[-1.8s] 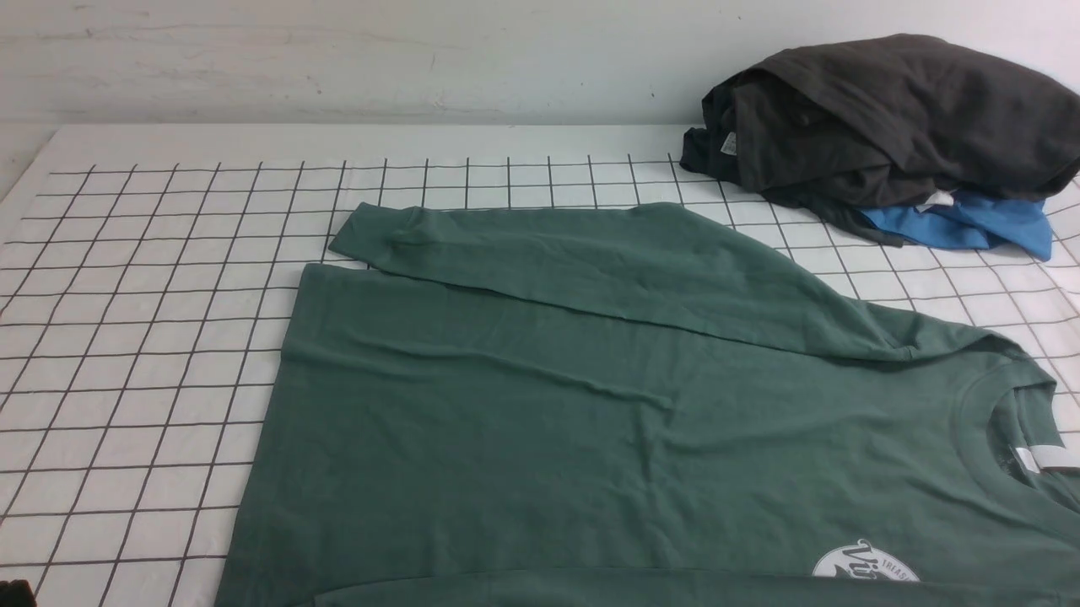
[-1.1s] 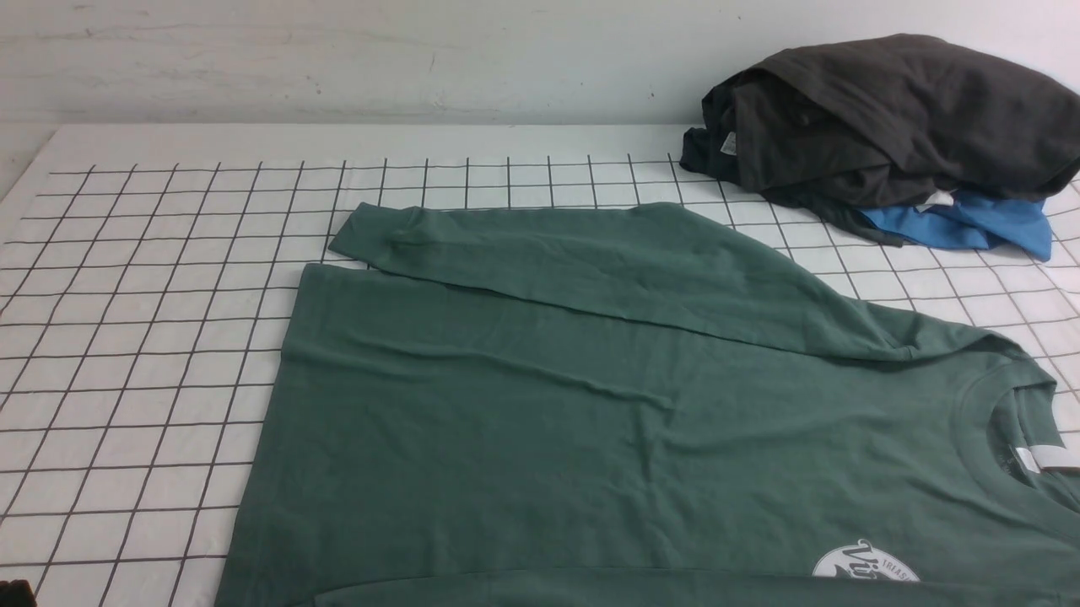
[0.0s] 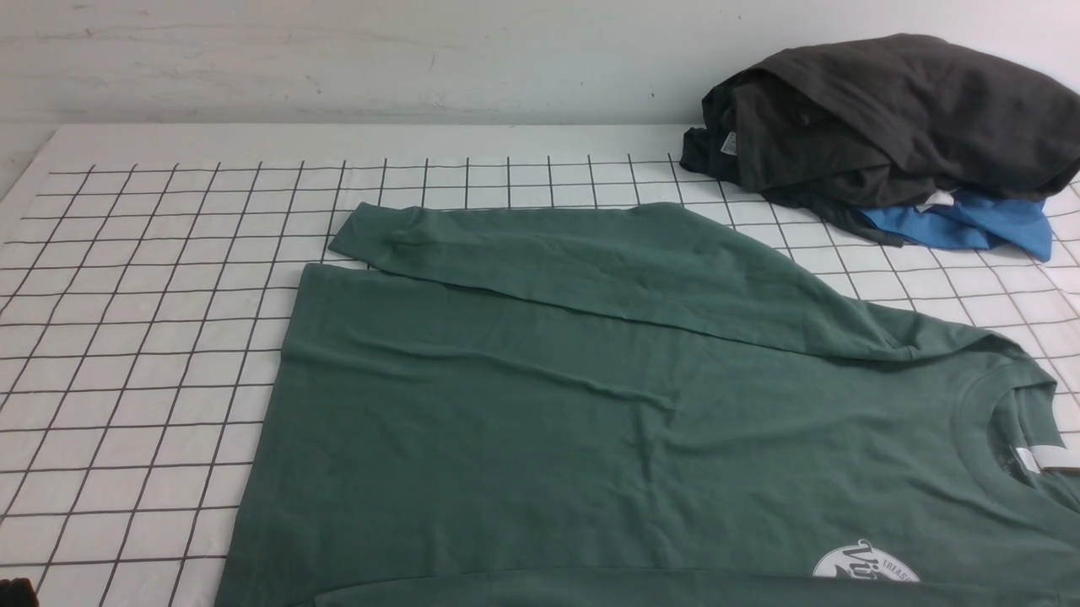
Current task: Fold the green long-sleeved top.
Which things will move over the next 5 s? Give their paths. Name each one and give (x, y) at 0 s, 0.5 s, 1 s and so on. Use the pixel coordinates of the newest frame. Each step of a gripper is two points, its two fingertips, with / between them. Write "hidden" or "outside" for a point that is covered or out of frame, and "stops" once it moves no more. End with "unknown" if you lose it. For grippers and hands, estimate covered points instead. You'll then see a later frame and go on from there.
robot's left gripper: (23, 603)/(23, 603) (111, 572)/(111, 572) (109, 559)/(109, 559) (109, 493)/(110, 493) outside outside outside outside outside (285, 601)/outside (312, 568)/(312, 568)
robot's right gripper: outside outside outside outside (923, 561)/(923, 561) (918, 572)/(918, 572) (918, 570)/(918, 570) (915, 561)/(915, 561) (912, 555)/(912, 555) (913, 566)/(913, 566) (906, 552)/(906, 552)

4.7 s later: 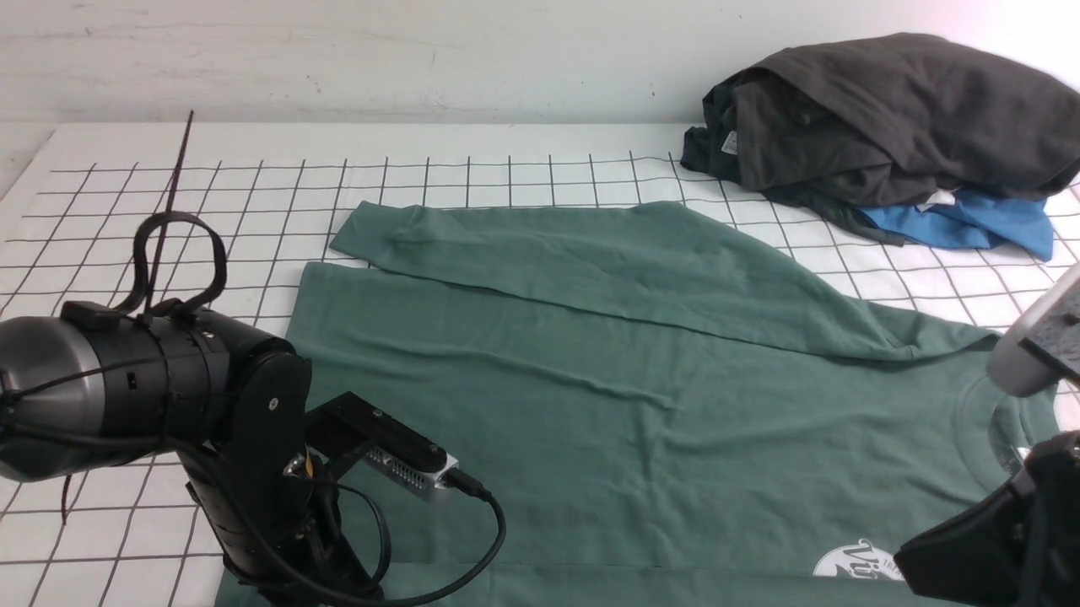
robot's left gripper: (305, 602)/outside (308, 554)/(308, 554) (334, 573)/outside (347, 579)/(359, 591) (367, 500)/(367, 501) (368, 363)/(369, 364) (351, 320)/(383, 339) (311, 236)/(361, 240) (337, 235)/(382, 236) (355, 215)/(358, 215) (321, 163)/(325, 163)
robot's right gripper: (912, 570)/(912, 570) (905, 548)/(905, 548) (904, 545)/(904, 545) (904, 545)/(904, 545) (910, 539)/(910, 539) (919, 513)/(919, 513) (911, 396)/(911, 396) (839, 341)/(839, 341) (839, 343)/(839, 343) (839, 343)/(839, 343) (876, 332)/(876, 332)

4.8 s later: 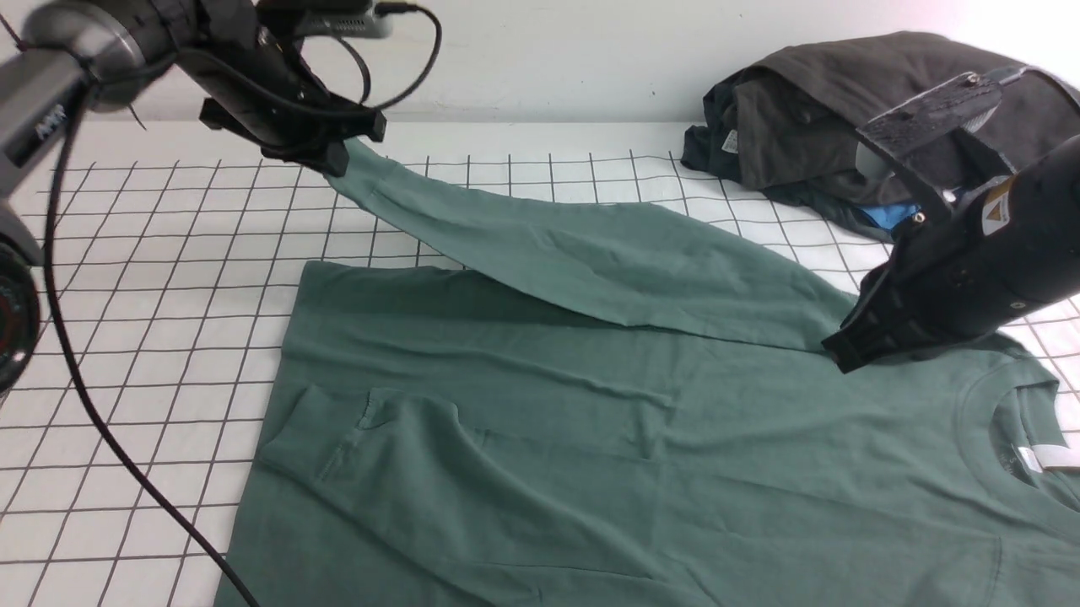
green long-sleeved top: (638, 427) (641, 441) (643, 452) stops
robot's left gripper: (339, 161)/(342, 162) (275, 285)/(279, 285) (239, 506)/(266, 509) outside outside outside outside outside outside outside outside
robot's right gripper: (858, 338)/(858, 338) (944, 326)/(944, 326) (928, 425)/(928, 425) outside outside outside outside outside outside outside outside

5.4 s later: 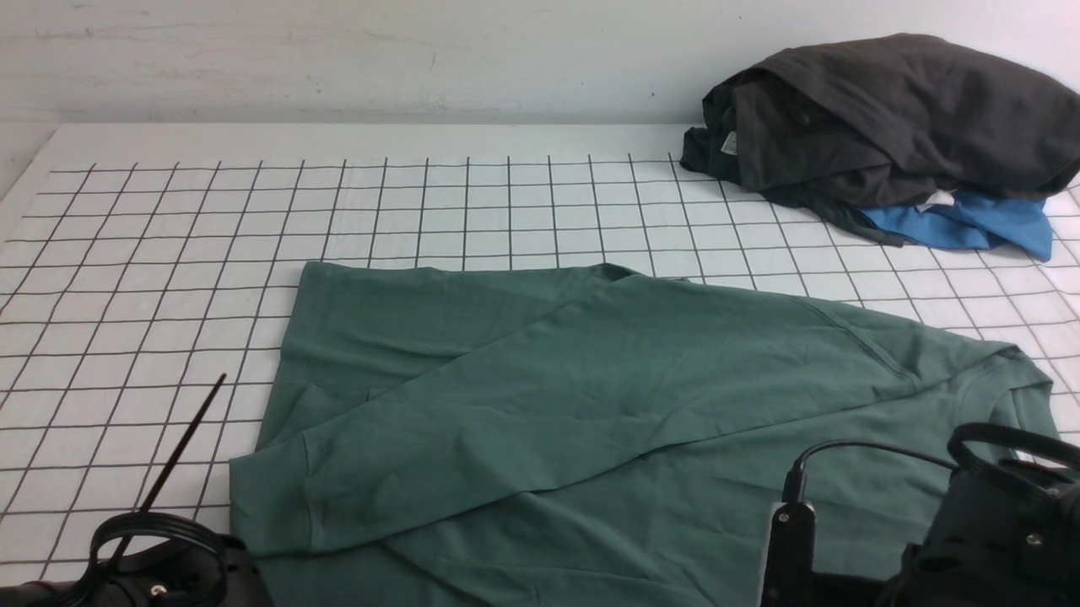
green long-sleeved top: (643, 454) (643, 454) (643, 449) (625, 411) (626, 386) (631, 366) (631, 363) (631, 363) (629, 363) (629, 363) (639, 356)
robot's left gripper: outside outside outside (237, 363)/(238, 364) (275, 247)/(277, 249) (285, 263)/(294, 271) (252, 194)/(286, 214) (372, 209)/(372, 209) (379, 211)/(379, 211) (382, 223)/(382, 223) (353, 186)/(353, 186)
robot's right gripper: outside outside outside (847, 389)/(848, 385) (775, 271)/(776, 268) (757, 283)/(768, 272) (859, 222)/(895, 207) (1002, 330)/(1041, 326) (992, 395)/(1064, 397) (974, 397)/(1029, 401) (1051, 342)/(1058, 342)

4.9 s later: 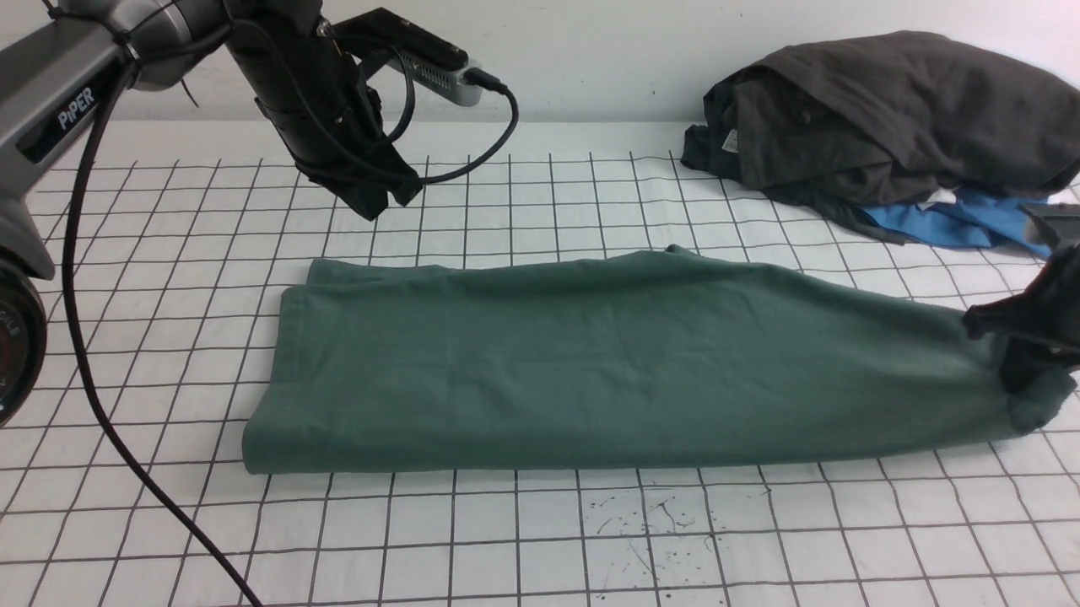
green long-sleeved top: (634, 363) (658, 330) (530, 357) (528, 374) (527, 374) (521, 371) (520, 373) (515, 371) stops
robot's left gripper: (374, 209)/(374, 209) outside outside outside outside outside outside outside outside outside outside
robot's right gripper: (1018, 383)/(1025, 383) (902, 137)/(909, 135) (465, 248)/(471, 245) (366, 344)/(416, 323) (412, 406)/(426, 399) (402, 284)/(403, 284) (451, 286)/(452, 286) (417, 248)/(417, 248) (333, 424)/(349, 418) (440, 223)/(489, 197) (558, 353)/(558, 352)

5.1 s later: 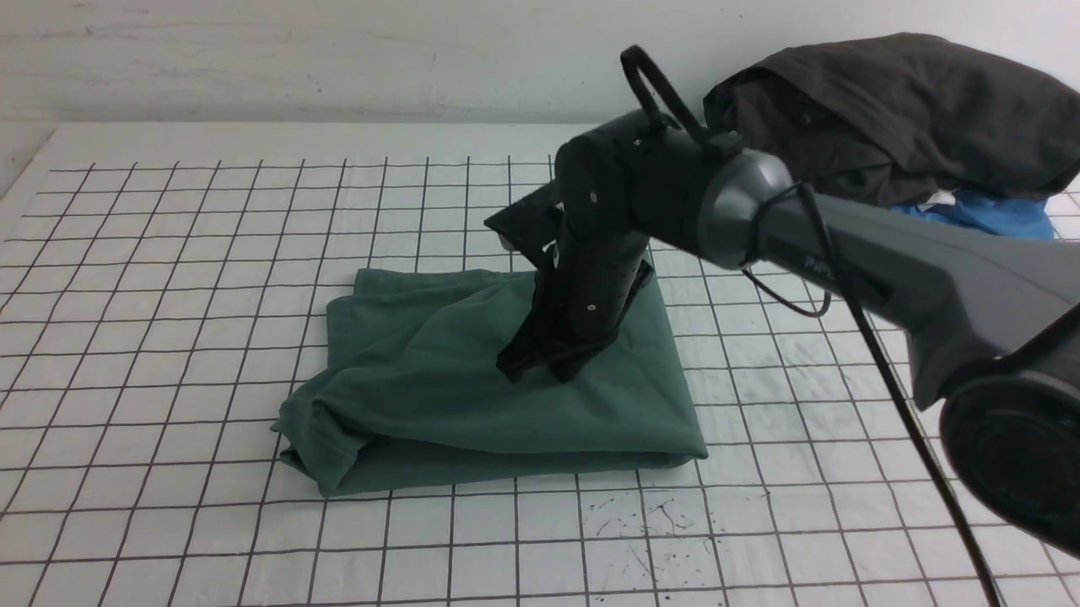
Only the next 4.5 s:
robot's right gripper: (560, 372)/(560, 372) (631, 231)/(631, 231) (814, 183)/(814, 183) outside outside outside outside stops

